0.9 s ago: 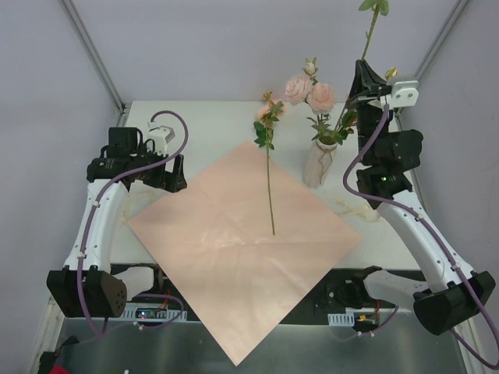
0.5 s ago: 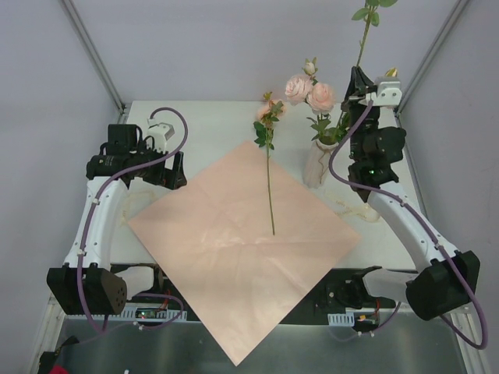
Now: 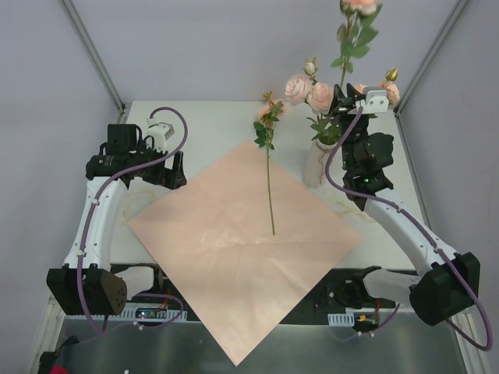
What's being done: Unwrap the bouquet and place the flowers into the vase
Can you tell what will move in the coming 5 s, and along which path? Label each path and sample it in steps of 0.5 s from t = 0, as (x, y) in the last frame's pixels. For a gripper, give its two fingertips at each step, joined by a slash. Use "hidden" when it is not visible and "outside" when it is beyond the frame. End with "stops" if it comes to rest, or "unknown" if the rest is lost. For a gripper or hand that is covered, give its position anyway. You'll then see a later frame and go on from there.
long-stemmed peach rose with bud: (269, 151) (269, 151) (269, 151) (269, 151) (269, 151) (266, 151) (249, 147) (246, 157) (254, 168) stops
robot's right gripper: (337, 84)/(348, 83) (310, 119)/(327, 117) (251, 160)/(275, 154) (255, 173)/(275, 167) (264, 174)/(275, 171) (267, 173)/(268, 173) (260, 171)/(260, 171) (249, 129)/(249, 129) (250, 158)/(260, 153) (250, 175)/(264, 169) (256, 179)/(261, 178)

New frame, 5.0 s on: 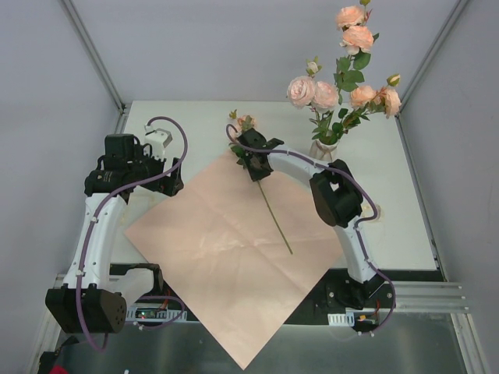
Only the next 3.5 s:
long-stemmed peach rose with bud: (255, 169) (248, 162) (224, 107) (313, 58) (364, 48) (368, 54) (364, 61) (360, 68)
robot's right gripper: (257, 179)/(260, 178) (256, 175)/(256, 175) (237, 126)/(238, 126) (305, 58)/(306, 57) (365, 50)/(366, 50) (368, 50)/(369, 50) (343, 78)/(353, 78) (338, 110)/(372, 111)

